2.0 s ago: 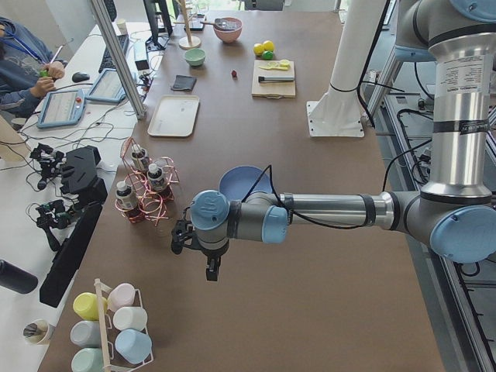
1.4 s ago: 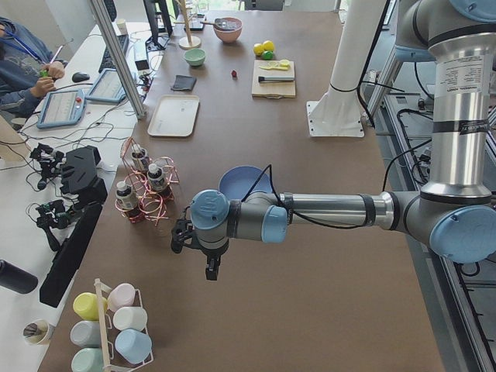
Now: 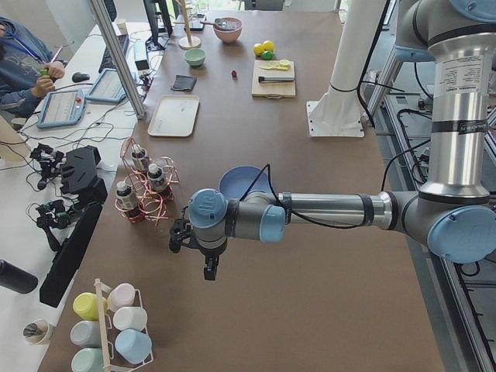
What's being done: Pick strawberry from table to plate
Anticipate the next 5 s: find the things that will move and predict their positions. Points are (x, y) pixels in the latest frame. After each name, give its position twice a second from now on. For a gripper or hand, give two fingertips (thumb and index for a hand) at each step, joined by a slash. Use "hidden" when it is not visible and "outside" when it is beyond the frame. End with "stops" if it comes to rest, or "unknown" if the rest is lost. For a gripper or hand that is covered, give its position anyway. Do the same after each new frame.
blue plate: (246, 184) (246, 184) (246, 184) (246, 184) (246, 184) (246, 184) (246, 184) (242, 174) (238, 161) (233, 148) (231, 126)
hand on the right: (45, 66)/(48, 71) (44, 66)/(48, 70) (44, 65)/(47, 70) (45, 64)/(49, 69) (47, 62)/(53, 67) (49, 60)/(56, 65) stops
robot's left gripper: (212, 273)/(217, 245) (198, 267)/(206, 240) (182, 254)/(195, 229) (177, 220)/(193, 199) (192, 209)/(205, 189) (217, 211)/(225, 191) (231, 216)/(236, 196) (233, 212)/(237, 199) (235, 202)/(235, 202) (225, 172)/(225, 171) (218, 137)/(219, 136)
robot's right gripper: (255, 8)/(255, 1) (255, 7)/(255, 0) (254, 7)/(253, 0) (247, 6)/outside (242, 11)/(242, 4) (240, 17)/(241, 10) stops

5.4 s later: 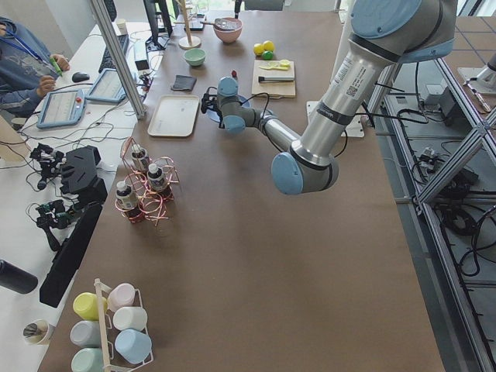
robot's left gripper: (222, 125)/(222, 125) (225, 126)/(225, 125) (226, 128)/(227, 123) (213, 137)/(218, 121) (188, 161)/(196, 144) (166, 205)/(181, 186) (171, 241)/(186, 218) (180, 248)/(193, 222) (184, 252)/(197, 226) stops
robot's right gripper: (237, 19)/(239, 12) (236, 19)/(238, 13) (235, 19)/(237, 13) (230, 23)/(233, 17) (224, 34)/(228, 28) (223, 49)/(227, 42) (230, 66)/(233, 58) (236, 74)/(237, 65) (232, 75)/(232, 66) (231, 76)/(232, 68) (233, 78)/(234, 71)

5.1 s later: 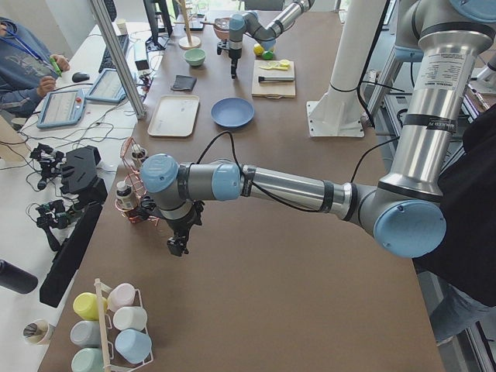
red strawberry: (234, 74) (232, 76) (230, 82) (229, 98) (231, 107) (232, 114) stops
robot's left gripper: (186, 252)/(198, 226) (186, 252)/(199, 226) (195, 261)/(207, 234) (213, 264)/(223, 237) (215, 264)/(225, 237) (218, 266)/(227, 238) (218, 266)/(228, 239) (219, 268)/(228, 240) (221, 270)/(230, 242) stops
robot's right gripper: (233, 78)/(234, 72) (233, 78)/(234, 75) (229, 82)/(230, 79) (229, 98)/(231, 96) (231, 113)/(233, 110) (231, 116)/(233, 112) (231, 116)/(233, 112) (224, 110)/(230, 101) (208, 84)/(213, 75) (207, 49)/(209, 40) (220, 21)/(219, 13)

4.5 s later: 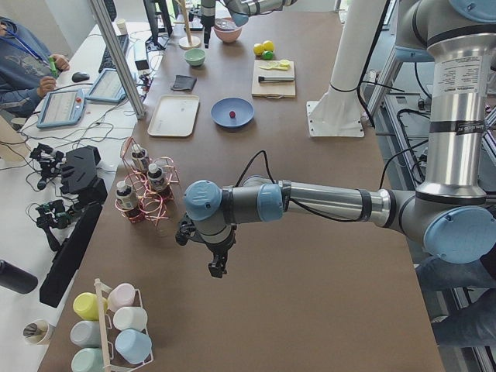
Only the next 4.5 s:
robot's right gripper: (207, 48)/(209, 39) (220, 20)/(219, 12) (235, 8)/(232, 1) (242, 6)/outside stops

